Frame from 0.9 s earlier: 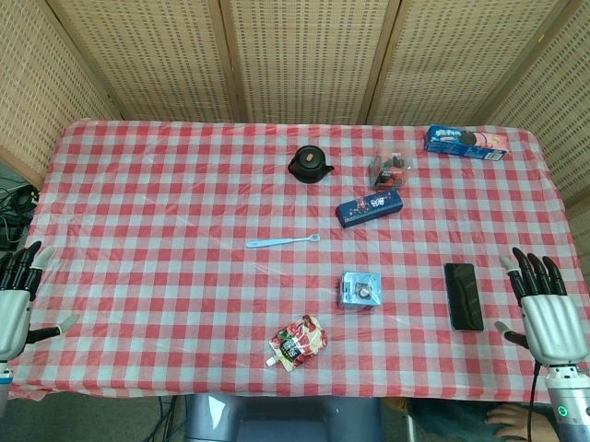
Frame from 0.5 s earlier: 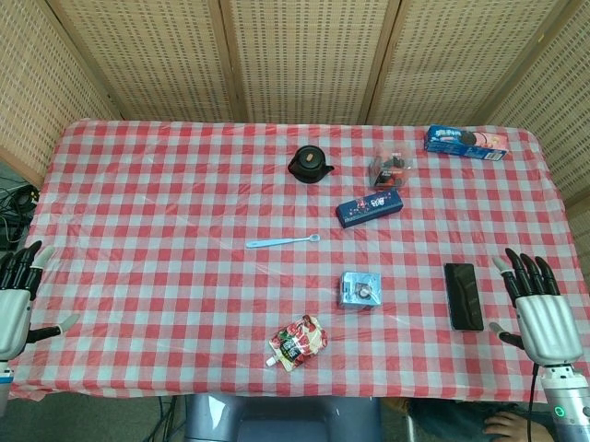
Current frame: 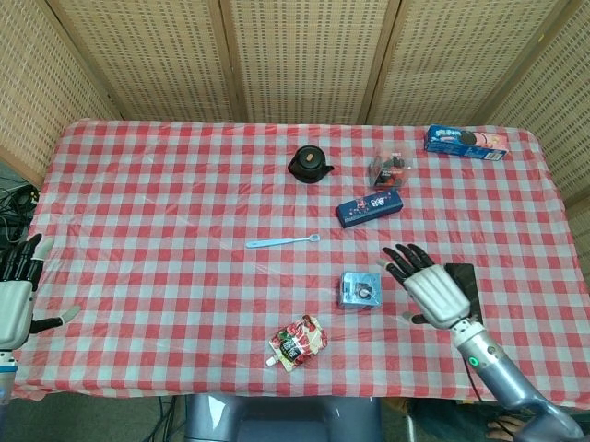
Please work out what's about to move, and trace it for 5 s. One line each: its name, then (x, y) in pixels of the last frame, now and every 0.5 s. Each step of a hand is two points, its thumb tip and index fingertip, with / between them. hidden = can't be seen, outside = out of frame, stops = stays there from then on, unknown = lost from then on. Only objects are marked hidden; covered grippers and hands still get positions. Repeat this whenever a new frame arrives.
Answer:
light blue cube-shaped box: (360, 290) (360, 290) (357, 291) (352, 293) (353, 305) (366, 309) (370, 301) (370, 298) (370, 298) (369, 298) (364, 293)
right robot hand: (403, 314)/(377, 261) (379, 312)/(355, 265) (361, 310)/(341, 269) (354, 309)/(337, 271) (357, 317)/(339, 277) (370, 315)/(348, 275) (381, 294)/(358, 236) (380, 311)/(356, 257) (377, 323)/(354, 278) (374, 318)/(357, 277) (371, 312)/(358, 273)

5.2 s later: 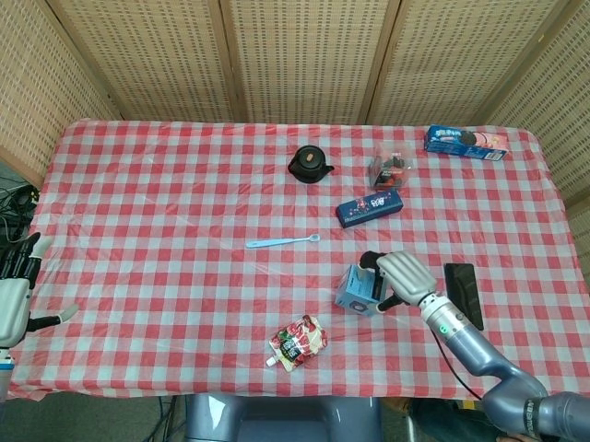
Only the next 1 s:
light blue cube-shaped box: (360, 290) (363, 312) (365, 309)
right robot hand: (370, 308)/(359, 270) (371, 319)/(362, 292) (373, 311)/(363, 289)

